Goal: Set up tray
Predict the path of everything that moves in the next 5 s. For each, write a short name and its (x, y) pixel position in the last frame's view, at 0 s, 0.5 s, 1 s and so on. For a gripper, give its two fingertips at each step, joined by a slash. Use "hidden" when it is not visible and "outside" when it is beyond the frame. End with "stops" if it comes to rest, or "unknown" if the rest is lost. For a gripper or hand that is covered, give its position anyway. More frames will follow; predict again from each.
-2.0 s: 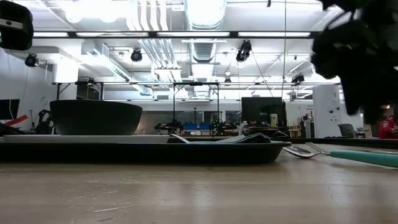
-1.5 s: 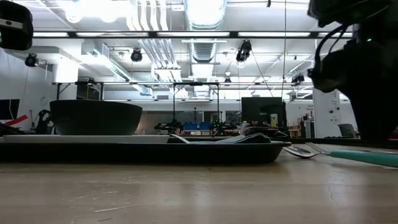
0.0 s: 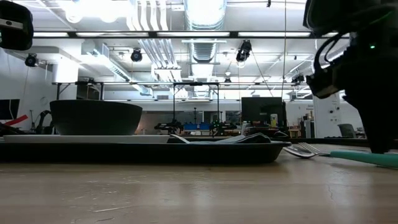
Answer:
grey-handled fork: (349, 152) (349, 152) (349, 152) (347, 152) (355, 145) (336, 124) (309, 100) (246, 109) (214, 128) (220, 140) (222, 142)
robot's right gripper: (369, 175)/(376, 175) (353, 170)/(363, 171) (370, 180)/(379, 180) (392, 193)/(393, 193) (391, 176)/(391, 176) (369, 165)/(370, 165) (298, 119)/(299, 119) (232, 125)/(233, 125) (208, 137)/(209, 137) (216, 150)/(217, 150) (216, 151)/(217, 151)

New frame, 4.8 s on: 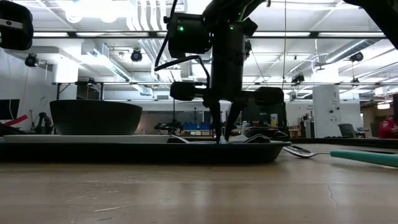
robot's right gripper: (217, 151)/(217, 151) (212, 151)/(219, 152) (199, 135)/(208, 137) (227, 118)/(234, 119) (253, 109)/(262, 109) (297, 121)/(305, 124) (325, 138)/(334, 139) (326, 154)/(333, 155) (346, 198)/(356, 196) (342, 189)/(350, 189) (346, 188)/(351, 188)

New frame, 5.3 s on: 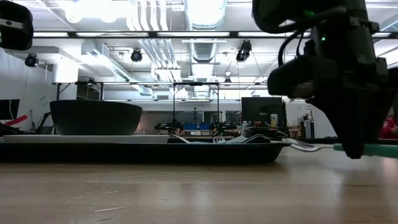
green-handled spoon: (350, 148) (342, 113) (297, 94) (255, 106) (213, 119) (204, 128) (201, 139) (200, 142) stops
robot's right gripper: (345, 177)/(349, 176) (323, 138)/(327, 138) (279, 117)/(283, 117) (244, 127)/(248, 128) (206, 131)/(210, 132) (199, 137)/(202, 138) (192, 159)/(196, 160) (187, 162)/(199, 164) (184, 149)/(199, 152) (191, 130)/(203, 131) (189, 125)/(203, 127)

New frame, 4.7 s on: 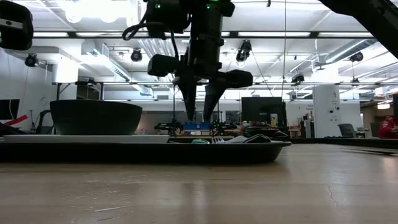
grey-handled knife: (384, 150) (384, 150) (384, 150) (384, 150) (384, 150) (384, 150) (387, 151) (388, 151) (389, 147) (374, 134) (359, 120)
robot's right gripper: (190, 126)/(201, 128) (222, 125)/(234, 124) (275, 110)/(287, 114) (363, 141)/(378, 145) outside outside outside outside outside outside (365, 145)/(366, 145)

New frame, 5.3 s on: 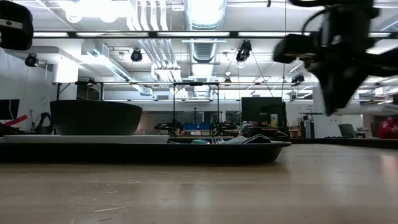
grey-handled knife: (349, 111) (273, 114) (251, 131) (251, 140) (247, 141) (246, 141) (247, 142) (244, 142) stops
robot's right gripper: (328, 132)/(329, 132) (254, 124)/(254, 124) (239, 147)/(239, 147) (239, 154)/(240, 154) (234, 153)/(234, 153) (233, 158)/(233, 158) (230, 160)/(237, 160) (228, 158)/(237, 159) (211, 142)/(216, 143) (206, 132)/(213, 133) (204, 123)/(209, 123)

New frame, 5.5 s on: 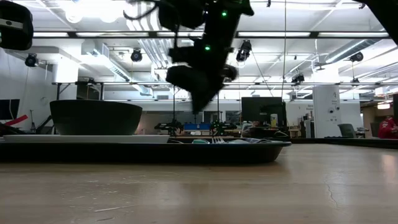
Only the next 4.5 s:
robot's right gripper: (195, 120)/(198, 118) (160, 46)/(161, 48) (226, 56)/(226, 58) (268, 56)/(266, 58) (295, 61)/(293, 62) (322, 43)/(318, 44) (323, 50)/(319, 51) (323, 76)/(319, 75) (322, 82)/(317, 82) (322, 82)/(317, 82)

